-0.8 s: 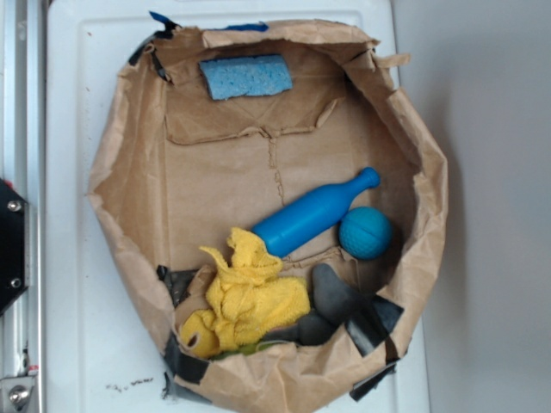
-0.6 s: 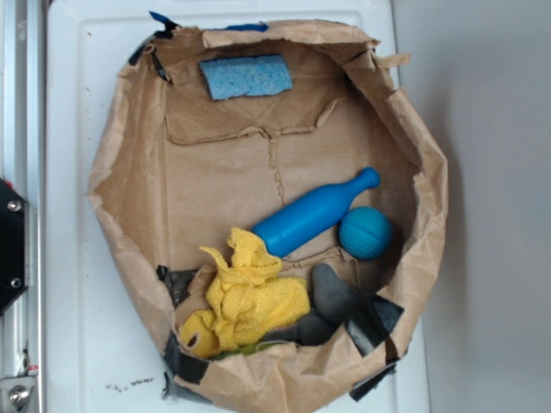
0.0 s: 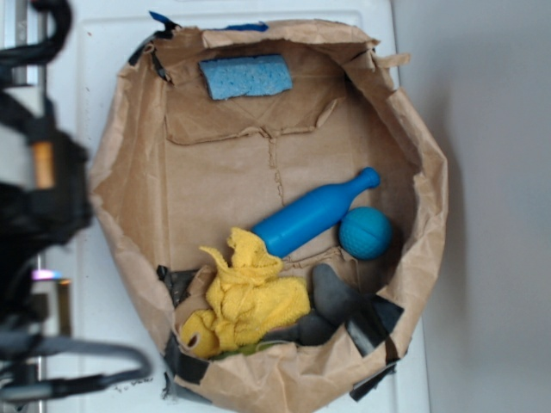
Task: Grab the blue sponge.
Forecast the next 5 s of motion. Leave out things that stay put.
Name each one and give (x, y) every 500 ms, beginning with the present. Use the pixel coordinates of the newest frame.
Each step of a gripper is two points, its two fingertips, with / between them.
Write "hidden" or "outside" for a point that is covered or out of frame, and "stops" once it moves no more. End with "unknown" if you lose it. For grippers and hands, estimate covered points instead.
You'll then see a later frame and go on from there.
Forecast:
black robot gripper: (22, 258)/(22, 142) (199, 243)/(201, 128) (254, 234)/(257, 125) (267, 221)/(271, 119) (275, 204)/(280, 109) (267, 192)/(276, 102) (260, 223)/(268, 135) (250, 228)/(260, 143) (238, 190)/(246, 102) (244, 160)/(250, 71) (268, 157)/(267, 71)

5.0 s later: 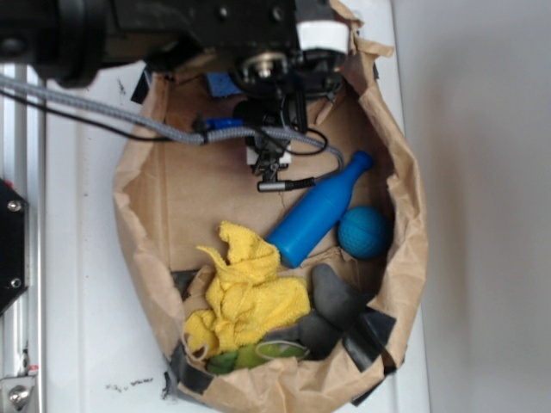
blue sponge: (246, 77) (248, 76) (249, 76) (254, 79) (260, 85) (254, 92) (255, 93) (255, 93) (254, 95) (246, 103) (235, 178)
black robot gripper: (268, 157)/(267, 71) (263, 152)/(264, 66) (259, 147)/(261, 61) (261, 146)/(268, 60) (267, 148)/(281, 62) (253, 157)/(271, 69) (253, 150)/(263, 64) (260, 142)/(268, 66) (263, 128)/(269, 70) (251, 124)/(260, 81) (229, 203)/(244, 155)

